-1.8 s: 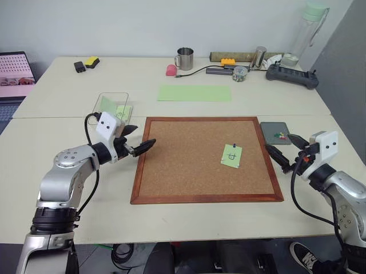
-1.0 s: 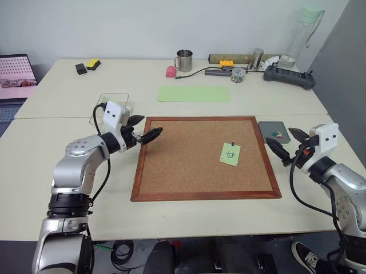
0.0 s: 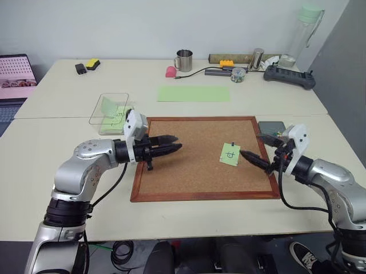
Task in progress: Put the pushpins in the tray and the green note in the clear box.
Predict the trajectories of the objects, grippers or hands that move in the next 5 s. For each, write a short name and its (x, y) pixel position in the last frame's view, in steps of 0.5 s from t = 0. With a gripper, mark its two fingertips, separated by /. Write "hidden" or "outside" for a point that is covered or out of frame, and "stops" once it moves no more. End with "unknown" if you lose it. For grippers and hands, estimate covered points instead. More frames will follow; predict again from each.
blue pushpin: (233, 144) (232, 144) (232, 145) (232, 145) (231, 145) (230, 144) hidden hidden hidden (272, 131) (272, 131)
left gripper: (182, 145)/(178, 138) (189, 148)/(188, 147) (193, 159)/(192, 158) (195, 164)/(194, 162) (195, 164)/(194, 162) stops
right gripper: (240, 151)/(257, 136) (230, 147)/(248, 133) (225, 146)/(241, 135) (223, 146)/(235, 138) (226, 144)/(231, 141) (236, 139)/(238, 137) (255, 129)/(258, 127) (268, 128)/(270, 126) (261, 127)/(273, 122) (238, 152)/(252, 140) (223, 168)/(232, 156)

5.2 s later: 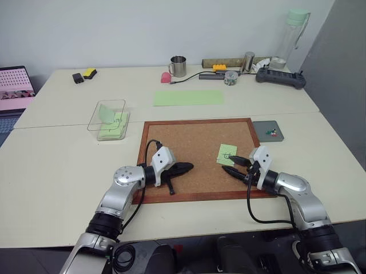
white pushpin: (233, 164) (230, 162) (226, 154) hidden hidden hidden (272, 130) stops
white pushpin: (218, 159) (218, 159) (218, 159) (217, 160) (217, 160) (217, 160) (217, 160) (216, 159) (213, 158) (215, 146) (218, 154)
green paper note: (226, 155) (227, 154) (226, 153) (226, 155) (225, 155) (225, 155) (225, 155) (225, 155) (225, 155) (226, 142) (228, 143)
left gripper: (193, 166)/(192, 164) (194, 167)/(193, 165) (194, 167)/(193, 166) (193, 168)/(192, 166) (193, 168)/(191, 166) (192, 168)/(191, 167) (193, 168)/(192, 167) (192, 169)/(191, 167) (192, 169)/(191, 167) (192, 168)/(191, 166) (203, 138)/(196, 134)
right gripper: (222, 166)/(229, 157) (227, 161)/(227, 158) (232, 149)/(233, 146) (259, 123)/(263, 121) (257, 118)/(270, 114) (242, 129)/(256, 119) (202, 167)/(216, 151) (206, 161)/(212, 154) (209, 157)/(210, 155) (212, 146)/(213, 144) (214, 155)/(215, 152)

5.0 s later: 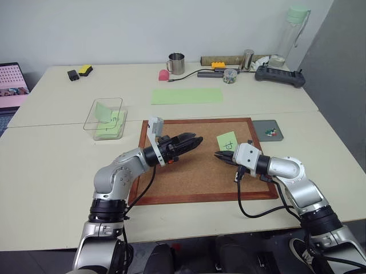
white pushpin: (218, 154) (213, 153) (200, 148) (200, 147) (204, 141) (220, 122) hidden (271, 132) hidden hidden hidden
green paper note: (228, 143) (221, 138) (192, 144) (192, 142) (197, 143) (196, 140) (221, 154) (216, 154) (206, 140) (110, 94) (112, 111)
left gripper: (203, 138)/(196, 134) (208, 138)/(197, 134) (212, 139)/(200, 134) (208, 136)/(202, 135) (206, 134)/(204, 133) (204, 132)/(202, 131) (234, 154)/(229, 149) (229, 153)/(224, 149) (217, 136)/(212, 132) (116, 90)/(112, 88) (114, 96)/(106, 97)
right gripper: (214, 155)/(215, 152) (210, 155)/(210, 152) (197, 151)/(199, 147) (197, 148)/(199, 146) (202, 142)/(203, 140) (218, 122)/(220, 119) (271, 123)/(273, 120) (267, 120)/(271, 118) (261, 122)/(278, 114) (208, 124)/(222, 104) (204, 118)/(217, 100)

